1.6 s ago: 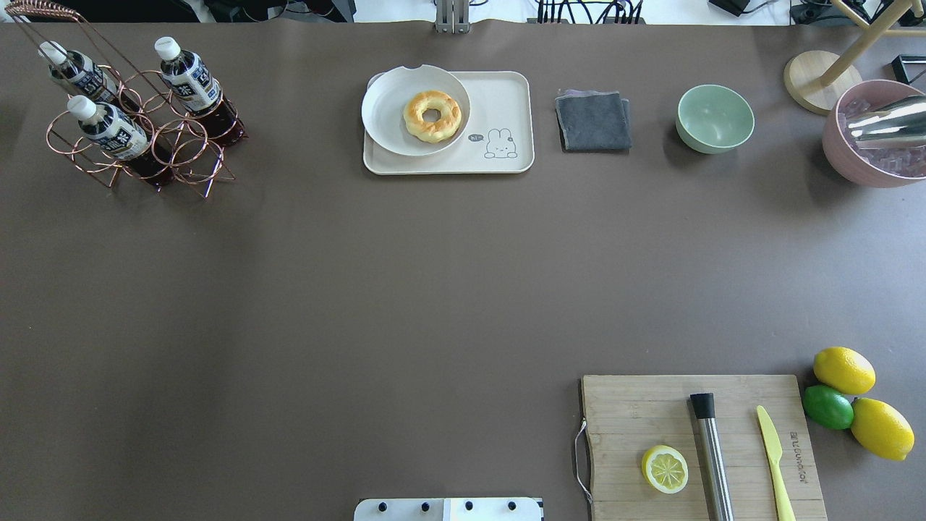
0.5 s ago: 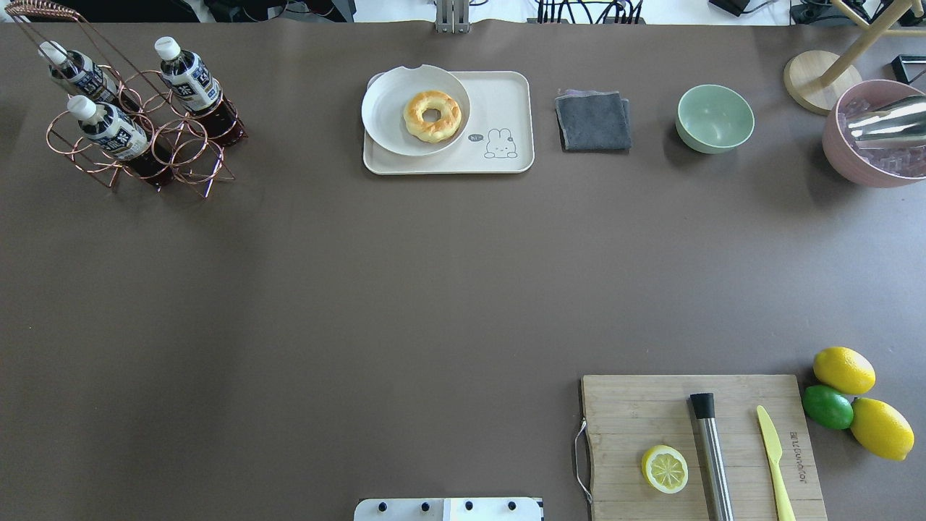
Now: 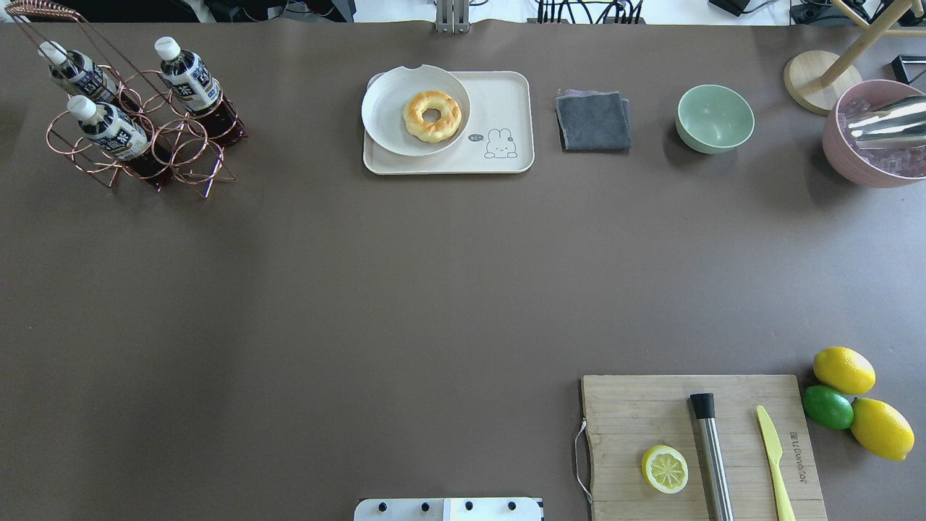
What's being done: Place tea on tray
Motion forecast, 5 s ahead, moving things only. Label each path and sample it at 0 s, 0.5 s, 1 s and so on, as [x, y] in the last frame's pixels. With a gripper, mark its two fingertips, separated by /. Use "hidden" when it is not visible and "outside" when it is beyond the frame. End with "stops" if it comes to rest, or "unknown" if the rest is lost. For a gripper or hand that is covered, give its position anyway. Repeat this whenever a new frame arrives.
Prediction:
robot's left gripper: outside outside outside outside outside [23, 82]/[81, 92] [45, 90]/[98, 98] [57, 96]/[106, 103] [59, 94]/[102, 101] [63, 99]/[103, 105] [75, 104]/[104, 109]

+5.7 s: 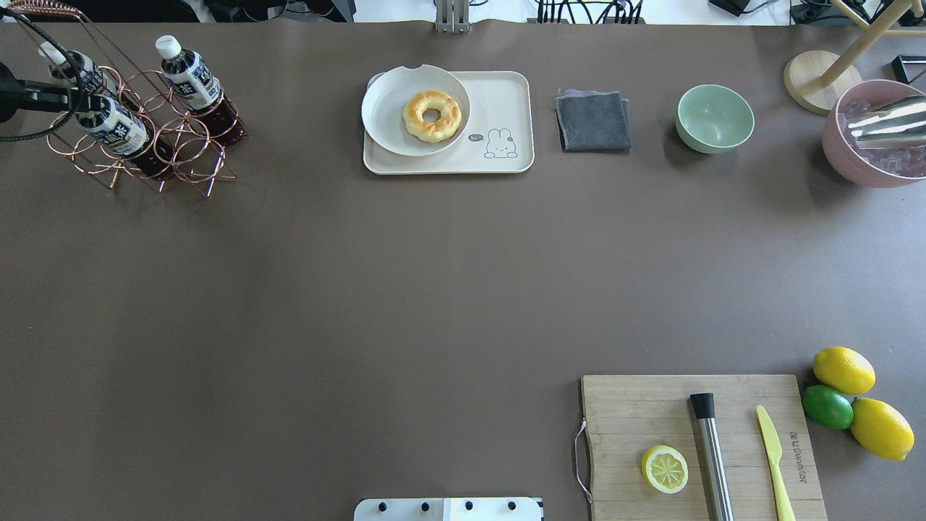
dark tea bottle with white cap: [124, 136] [98, 110] [73, 89] [169, 108] [280, 132] [362, 179] [437, 231] stops
robot's left gripper: [77, 99]/[96, 102] [41, 73]/[62, 76] [5, 40]/[28, 43] [64, 34]/[86, 40] [228, 80]/[249, 90] [367, 172]/[386, 186] [429, 212]/[447, 226] [442, 218]/[460, 233] [440, 220]/[460, 236] [423, 202]/[470, 239] [330, 151]/[387, 181]

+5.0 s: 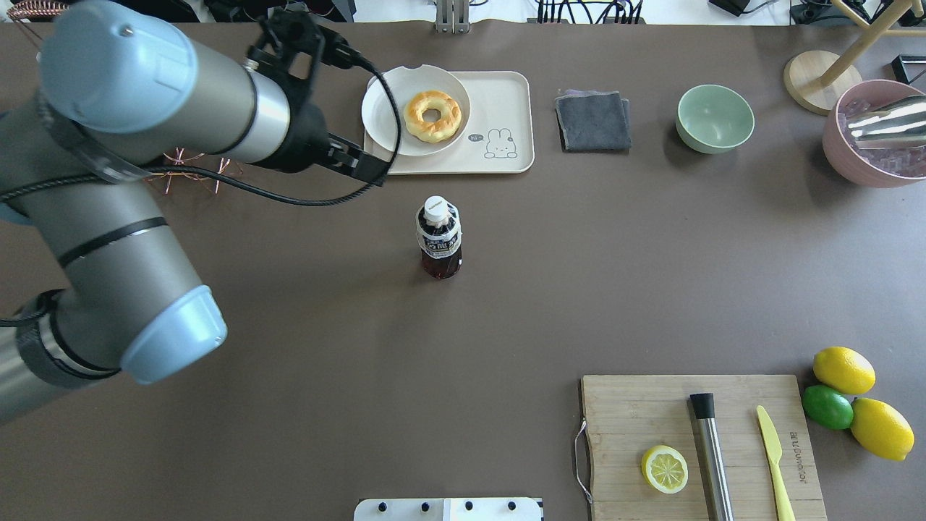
robot's left gripper: [328, 150]/[384, 180] [149, 163]/[207, 184] outside outside outside stops
robot's right gripper: outside outside outside outside outside outside [778, 148]/[830, 142] [552, 184]/[615, 184] [421, 208]/[491, 211] [399, 214]/[467, 218] [405, 209]/[469, 211]

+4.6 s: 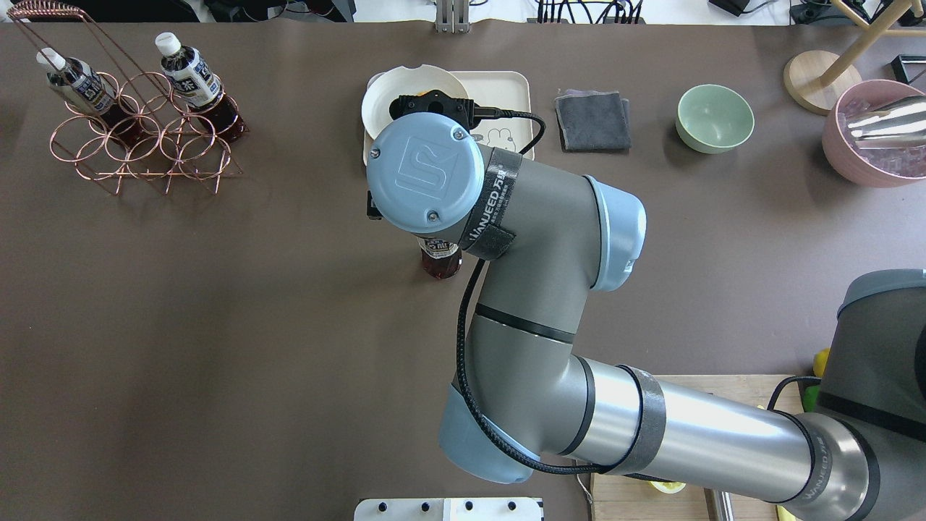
dark tea bottle with white cap: [440, 237] [440, 237] [440, 237] [440, 232] [448, 205] [475, 142] hidden [517, 70] [512, 77] [515, 83] [517, 87]
robot's right gripper: [401, 214]/[467, 217] [405, 209]/[467, 210] [406, 205]/[459, 206] [412, 204]/[454, 205] [432, 171]/[455, 171] [468, 69]/[492, 69] [500, 7]/[522, 8] [512, 12]/[533, 14] [504, 23]/[525, 25] [500, 32]/[520, 34] [501, 34]/[521, 36]

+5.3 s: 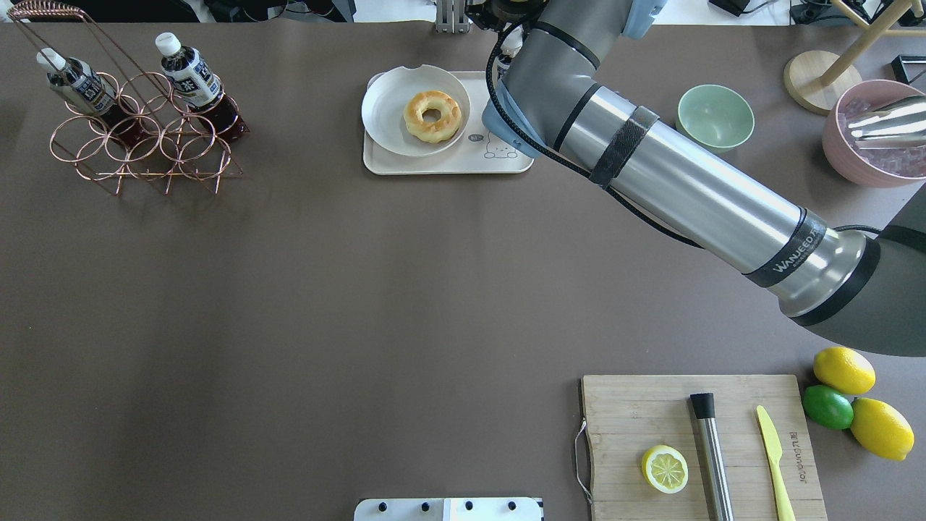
robot's right gripper: [501, 35]/[521, 36] [494, 34]/[524, 35] [481, 12]/[539, 16] [554, 24]/[615, 30] [710, 101]/[772, 96] [910, 188]/outside outside outside stops

